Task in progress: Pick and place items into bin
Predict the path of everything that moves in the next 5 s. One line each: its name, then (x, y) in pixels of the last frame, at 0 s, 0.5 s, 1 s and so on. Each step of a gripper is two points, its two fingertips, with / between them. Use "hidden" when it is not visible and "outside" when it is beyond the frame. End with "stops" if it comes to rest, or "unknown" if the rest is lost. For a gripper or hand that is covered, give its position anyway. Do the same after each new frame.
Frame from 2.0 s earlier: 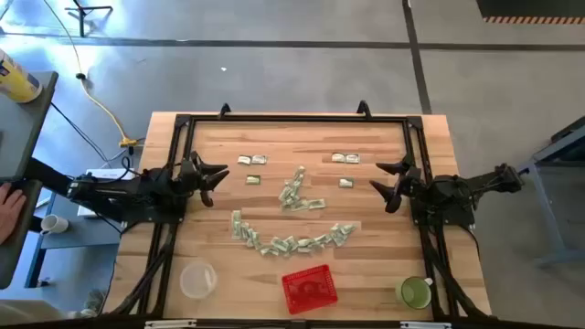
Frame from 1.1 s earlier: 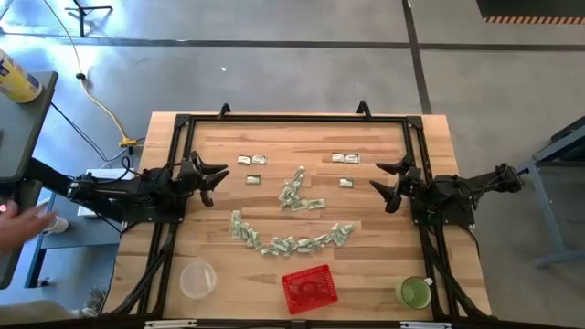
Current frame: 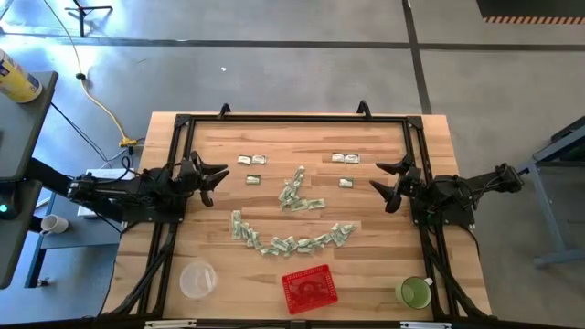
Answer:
robot's left gripper: (228, 167)/(230, 173) (228, 167)/(230, 173) (228, 167)/(230, 172) (228, 167)/(228, 169) (229, 171)/(228, 171) (229, 171)/(228, 171) (229, 170)/(229, 170) (221, 155)/(220, 154) (216, 148)/(215, 147) (218, 151)/(218, 150) (220, 155)/(221, 155)
robot's right gripper: (370, 180)/(375, 164) (369, 180)/(375, 164) (369, 180)/(375, 164) (369, 180)/(375, 165) (369, 180)/(377, 162) (369, 185)/(374, 167) (379, 169)/(376, 164) (404, 144)/(396, 142) (363, 159)/(371, 153) (352, 188)/(359, 174) (348, 190)/(351, 177)

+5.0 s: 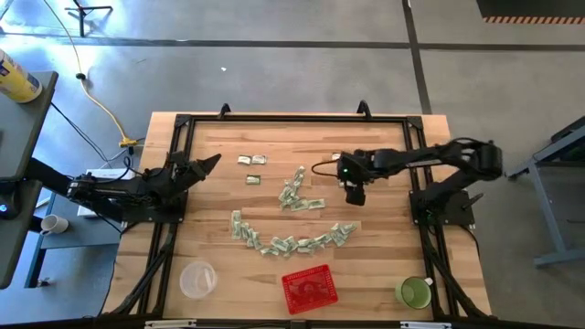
pale green wrapped candy: (346, 183) (346, 183) hidden hidden (337, 202) hidden hidden hidden hidden hidden hidden
pale green wrapped candy: (304, 242) (304, 242) (304, 242) (304, 242) (304, 242) (304, 242) (304, 242) (303, 233) stops
red plastic basket: (309, 289) (309, 289) (309, 289) (309, 289) (309, 289) (309, 289) (309, 289) (322, 263) (326, 256) (326, 258) (325, 266)
robot's left gripper: (220, 155)/(221, 155) (221, 156)/(221, 156) (221, 156)/(221, 155) (221, 156)/(221, 155) (220, 155)/(222, 156) (226, 162)/(228, 164) (236, 183)/(238, 186) (235, 182)/(237, 185) (244, 172)/(249, 180) (258, 173)/(262, 180) (258, 171)/(261, 178)
robot's right gripper: (348, 189)/(350, 176) (346, 191)/(348, 178) (345, 186)/(347, 180) (339, 193)/(339, 193) (325, 219)/(325, 219) (318, 252)/(318, 252) (318, 277)/(320, 273) (329, 251)/(339, 240) (329, 260)/(336, 243) (322, 276)/(327, 265) (323, 293)/(328, 282)

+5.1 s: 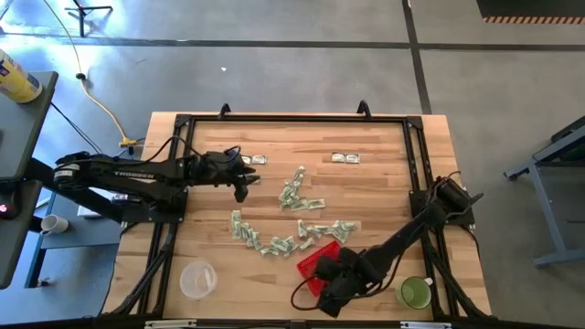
pale green wrapped candy: (253, 180) (253, 180) (253, 180) (255, 179) (258, 176) hidden hidden (313, 270) (315, 268) (318, 268) (319, 273)
robot's left gripper: (256, 171)/(259, 178) (251, 168)/(253, 175) (250, 171)/(251, 179) (253, 176)/(253, 183) (267, 173)/(267, 174) (294, 184)/(294, 184) (303, 226)/(303, 226) (314, 268)/(314, 268) (320, 261)/(320, 267) (304, 263)/(304, 270) (282, 271)/(284, 276)
robot's right gripper: (324, 287)/(329, 276) (347, 235)/(353, 222) (358, 209)/(365, 198) (358, 204)/(366, 192) (372, 198)/(377, 192) (375, 201)/(377, 199) (372, 203)/(373, 201) (362, 215)/(364, 213) (363, 222)/(365, 220) (340, 231)/(342, 228) (331, 248)/(331, 248)

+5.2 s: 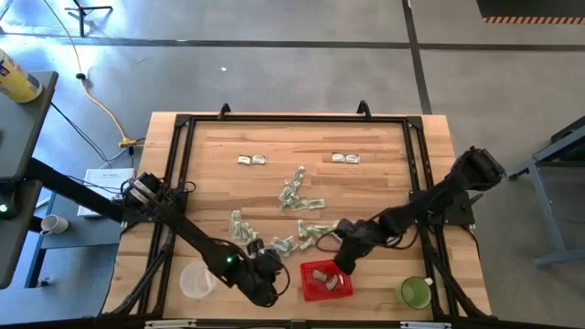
robot's left gripper: (279, 268)/(280, 273) (276, 249)/(278, 254) (274, 224)/(280, 236) (271, 205)/(275, 216) (255, 202)/(257, 215) (255, 196)/(258, 208) (256, 199)/(260, 209) (257, 202)/(261, 212) (257, 202)/(259, 213) (241, 205)/(242, 217) (244, 158)/(248, 169)
robot's right gripper: (338, 254)/(339, 253) (360, 243)/(362, 231) (352, 230)/(353, 212) (347, 231)/(345, 213) (351, 235)/(350, 217) (349, 233)/(349, 221) (359, 227)/(358, 222) (359, 232)/(359, 231) (338, 258)/(339, 255) (319, 275)/(321, 268) (336, 241)/(344, 230)

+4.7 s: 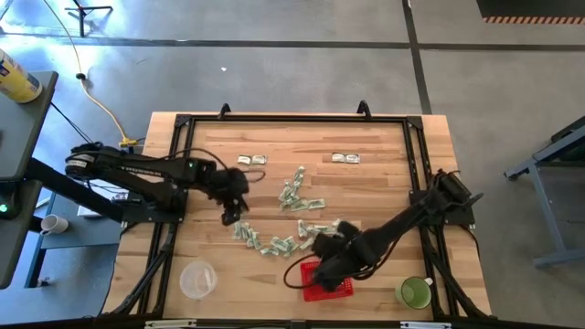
pale green wrapped candy: (244, 160) (244, 160) (244, 160) (247, 159) (251, 157) hidden hidden (331, 265) (331, 277) stops
robot's left gripper: (243, 198)/(245, 209) (242, 155)/(244, 166) (246, 156)/(247, 167) (244, 155)/(245, 164) (253, 171)/(253, 172) (282, 215)/(282, 216) (309, 246)/(309, 247) (335, 269)/(335, 270) (328, 275)/(329, 280) (308, 196)/(309, 209) (257, 152)/(262, 163)
robot's right gripper: (324, 257)/(329, 247) (338, 235)/(346, 222) (353, 216)/(361, 204) (359, 208)/(368, 197) (357, 206)/(364, 196) (358, 223)/(366, 217) (369, 247)/(376, 239) (381, 264)/(385, 257) (386, 259)/(390, 251) (381, 252)/(386, 245) (366, 235)/(373, 228)

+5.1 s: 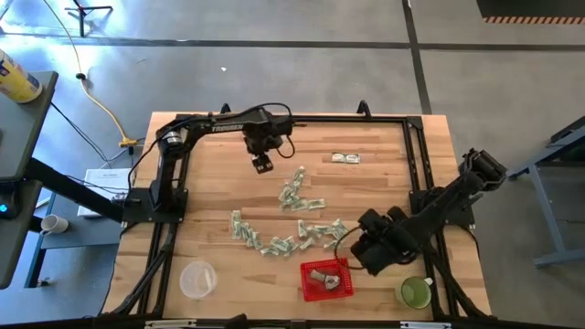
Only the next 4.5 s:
pale green wrapped candy: (259, 159) hidden hidden hidden hidden (318, 290) stops
robot's left gripper: (253, 152)/(258, 164) (257, 149)/(261, 161) (257, 162)/(257, 164) (293, 213)/(293, 214) (319, 275)/(319, 278) (312, 273)/(314, 283) (283, 232)/(284, 247) (265, 209)/(266, 219) (261, 200)/(261, 210) (261, 200)/(262, 210)
robot's right gripper: (364, 232)/(372, 225) (353, 226)/(363, 219) (354, 225)/(363, 218) (373, 254)/(378, 248) (390, 274)/(394, 267) (368, 241)/(375, 230) (357, 187)/(362, 176) (350, 165)/(354, 154) (353, 165)/(356, 155) (354, 168)/(354, 167)

